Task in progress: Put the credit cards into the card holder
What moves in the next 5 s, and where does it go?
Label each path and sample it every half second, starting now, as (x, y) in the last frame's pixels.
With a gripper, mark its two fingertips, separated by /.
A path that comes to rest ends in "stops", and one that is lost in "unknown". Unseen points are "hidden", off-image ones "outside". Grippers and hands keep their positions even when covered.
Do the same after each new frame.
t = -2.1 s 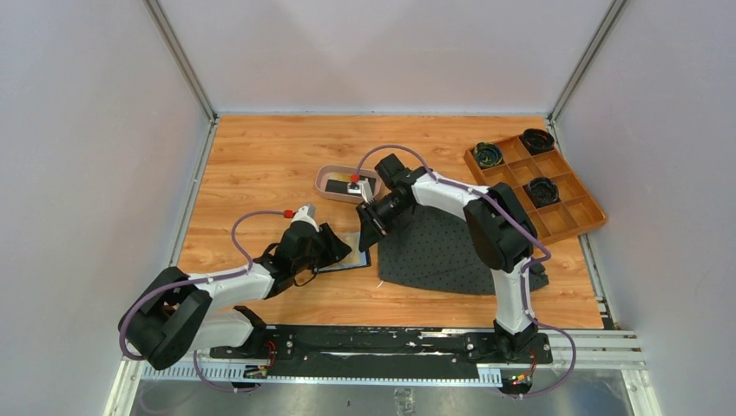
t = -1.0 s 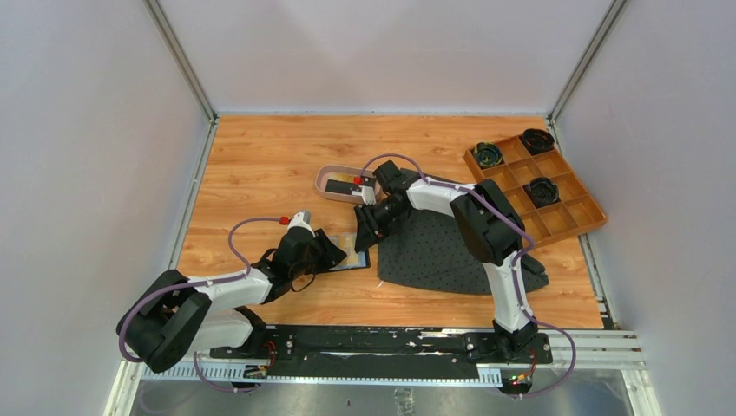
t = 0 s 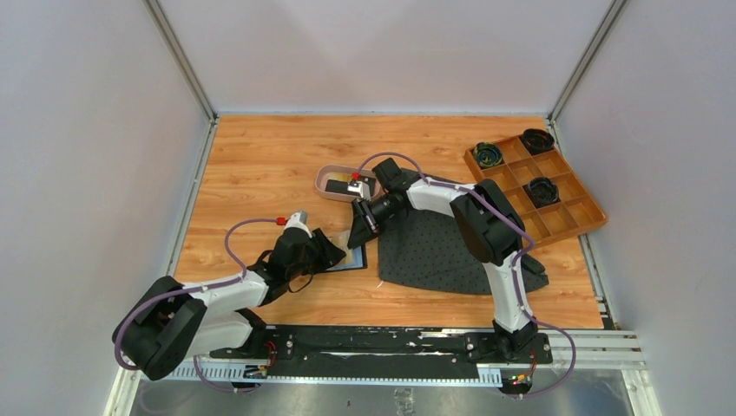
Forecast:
robot's right gripper: (348, 246)/(352, 246) (346, 246)/(350, 248) (344, 244)/(347, 246) (343, 244)/(346, 246) (343, 244)/(346, 246) (348, 240)/(352, 243) (356, 236)/(357, 236) (348, 237)/(348, 237) (346, 242)/(346, 242) (338, 243)/(338, 243) (336, 245)/(336, 245)

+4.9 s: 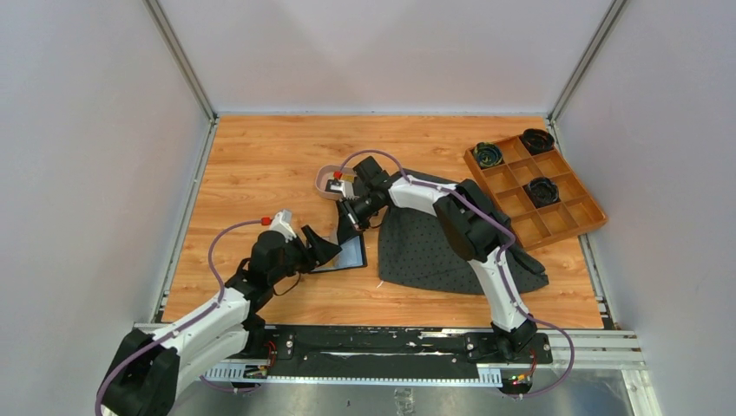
robot's left gripper: (324, 254)/(340, 246) (306, 253)/(320, 248) (296, 244)/(309, 242) (285, 217)/(314, 219) (296, 184)/(325, 189) (287, 204)/(319, 215) (267, 214)/(301, 219) stops
robot's right gripper: (336, 245)/(336, 245) (328, 250)/(329, 250) (335, 248)/(336, 247) (380, 233)/(380, 219) (383, 192)/(386, 170) (367, 182)/(370, 158) (352, 179)/(360, 166) (344, 182)/(355, 174) (336, 186)/(347, 180) stops

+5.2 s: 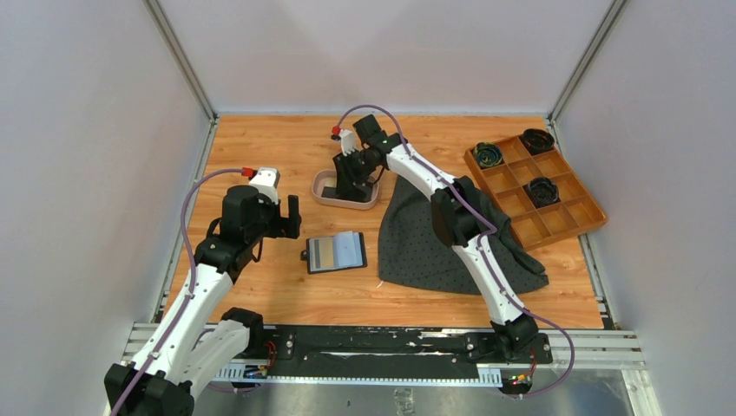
black credit card: (337, 193) (332, 198) (333, 195) (337, 175) (348, 182) (349, 184) (348, 184) (347, 185) (348, 188) (349, 194) (352, 204)
robot's left gripper: (266, 213)/(300, 217) (266, 213)/(300, 217) (266, 213)/(300, 217) (270, 211)/(303, 217) (303, 209)/(323, 205) (317, 204)/(325, 192) (329, 193)/(333, 184) (337, 180)/(337, 178) (338, 181)/(338, 181) (343, 190)/(343, 190) (347, 196)/(347, 196)
robot's right gripper: (337, 193)/(344, 188) (331, 195)/(337, 193) (334, 196)/(334, 196) (337, 173)/(337, 173) (355, 174)/(355, 174) (355, 179)/(355, 179) (354, 176)/(354, 176) (351, 180)/(351, 180) (351, 181)/(351, 181) (359, 198)/(368, 186) (356, 212)/(359, 204)

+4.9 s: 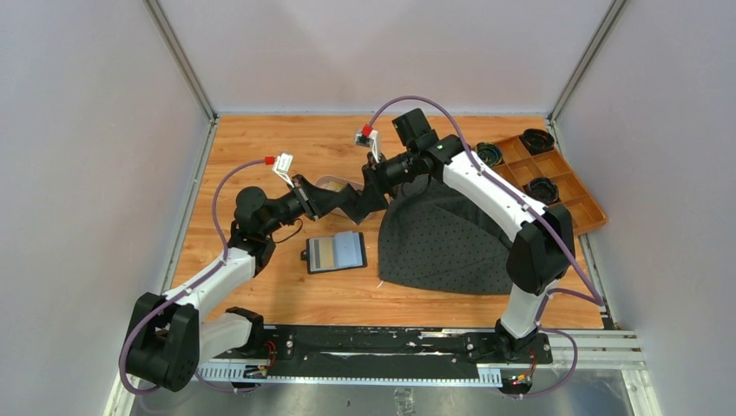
robot's left gripper: (347, 195)/(347, 195) (346, 197)/(347, 197) (347, 210)/(348, 213) (345, 208)/(345, 208) (343, 207)/(343, 207) (344, 214)/(347, 216) (347, 215)/(347, 215) (344, 210)/(344, 210) (345, 211)/(346, 211) stops
robot's right gripper: (356, 212)/(360, 202) (356, 213)/(356, 213) (354, 217)/(354, 217) (354, 214)/(354, 208) (347, 221)/(349, 216) (349, 224)/(349, 224) (350, 226)/(348, 224) (350, 220)/(352, 210) (347, 219)/(349, 214) (349, 226)/(349, 226) (350, 229)/(347, 225)

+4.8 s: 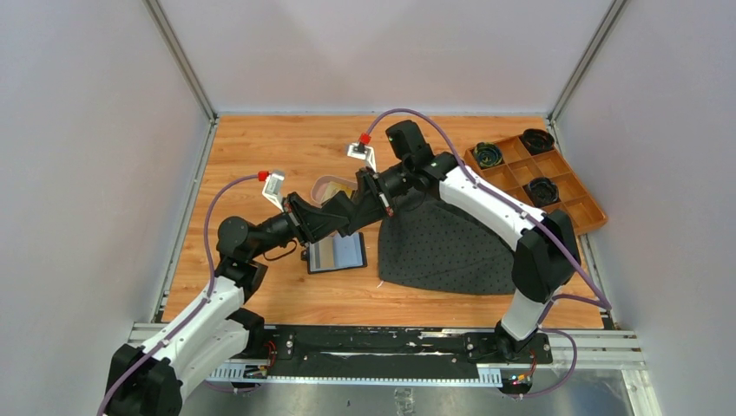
black credit card: (339, 209) (339, 207) (340, 208) (343, 213) (345, 218) (345, 216) (345, 214) (345, 210) (346, 204) (349, 201) (354, 199)
robot's left gripper: (347, 217)/(347, 217) (346, 215)/(346, 215) (346, 212)/(346, 213) (347, 214)/(347, 215) (348, 215)/(348, 215) (348, 214)/(348, 214) (347, 212)/(347, 212) (348, 209)/(348, 209) (350, 203)/(350, 203) (355, 197)/(356, 197) (356, 200)/(356, 200)
robot's right gripper: (348, 229)/(348, 229) (360, 215)/(360, 207) (348, 224)/(348, 224) (346, 232)/(346, 232) (360, 215)/(359, 210) (357, 218)/(357, 213) (356, 216)/(356, 214) (355, 217)/(355, 216) (354, 217)/(354, 217) (356, 214)/(356, 214) (377, 191)/(377, 188)

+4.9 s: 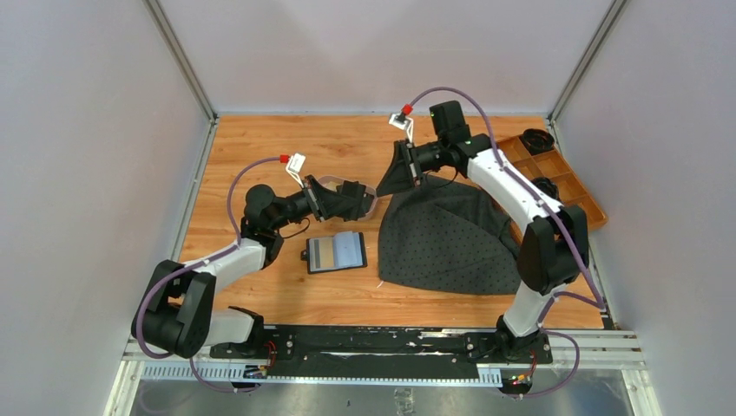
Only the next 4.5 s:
robot's left gripper: (356, 200)/(356, 200) (358, 203)/(358, 203) (358, 202)/(358, 202) (359, 202)/(359, 202) (357, 190)/(357, 190) (353, 180)/(353, 180) (353, 182)/(355, 181) (343, 180)/(349, 177) (322, 165)/(332, 162) (289, 174)/(312, 178)
robot's right gripper: (376, 194)/(375, 192) (368, 189)/(370, 187) (365, 192)/(366, 191) (364, 192)/(364, 192) (356, 179)/(356, 179) (352, 170)/(352, 170) (351, 175)/(351, 175) (351, 174)/(351, 174) (355, 172)/(355, 172) (365, 182)/(365, 182)

